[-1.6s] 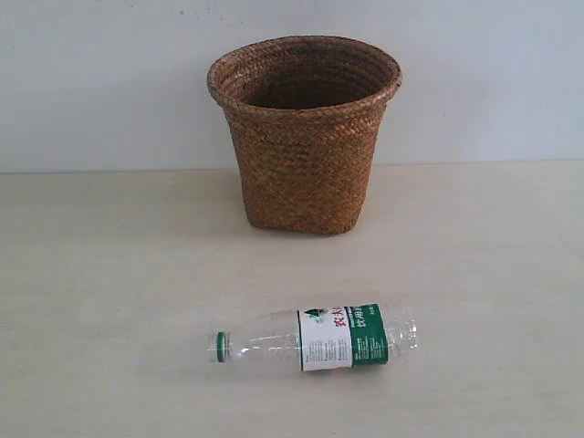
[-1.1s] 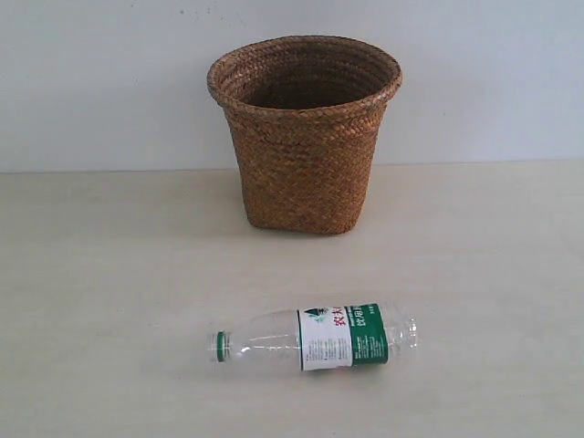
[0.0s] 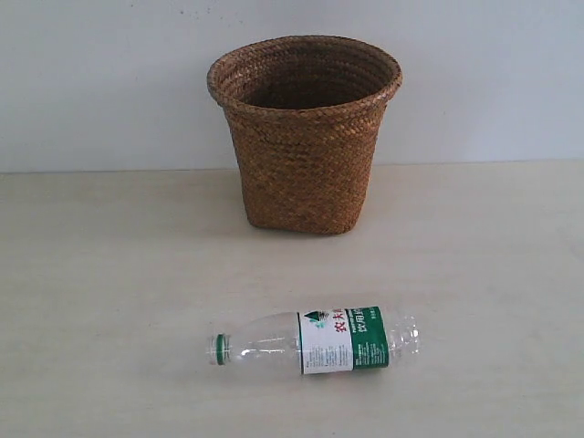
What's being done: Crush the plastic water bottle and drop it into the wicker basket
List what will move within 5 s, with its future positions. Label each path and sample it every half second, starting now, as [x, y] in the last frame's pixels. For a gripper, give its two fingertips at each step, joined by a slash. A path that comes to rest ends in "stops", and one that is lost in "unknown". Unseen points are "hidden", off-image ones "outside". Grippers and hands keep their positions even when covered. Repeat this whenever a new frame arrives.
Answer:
robot's left gripper: outside outside [109, 213]/[111, 215] [175, 282]/[176, 285] [213, 295]/[214, 364] [236, 315]/[237, 384] [247, 344]/[247, 376] [246, 344]/[246, 377] [247, 344]/[248, 376] stops
robot's right gripper: outside outside [564, 145]/[564, 145] [429, 236]/[429, 236] [388, 295]/[388, 294] [384, 299]/[384, 299] [370, 298]/[370, 298] [346, 335]/[346, 335] [356, 351]/[357, 351] [372, 320]/[373, 320] [329, 303]/[329, 303]

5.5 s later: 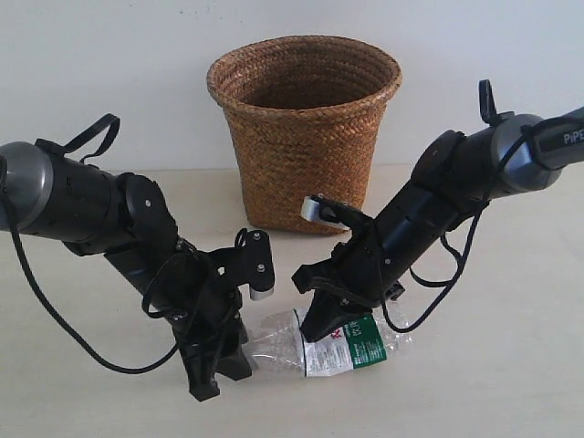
clear plastic water bottle: [315, 343] [320, 342] [325, 342] [332, 338] [350, 319] [332, 89] [299, 78] hidden hidden hidden hidden
robot's left gripper: [246, 348]/[247, 380] [249, 347]/[251, 378] [251, 349]/[253, 380] [252, 351]/[255, 382] [257, 328]/[252, 364] [255, 124]/[260, 156] [232, 26]/[267, 94] [234, 120]/[237, 129] [108, 165]/[110, 168] [34, 197]/[37, 199] outside
robot's right gripper: [306, 345]/[307, 345] [324, 358]/[324, 358] [324, 359]/[324, 359] [377, 269]/[377, 268] [471, 230]/[471, 230] [496, 224]/[496, 224] [474, 218]/[475, 218] [477, 218]/[477, 218] [567, 224]/[568, 224] outside outside

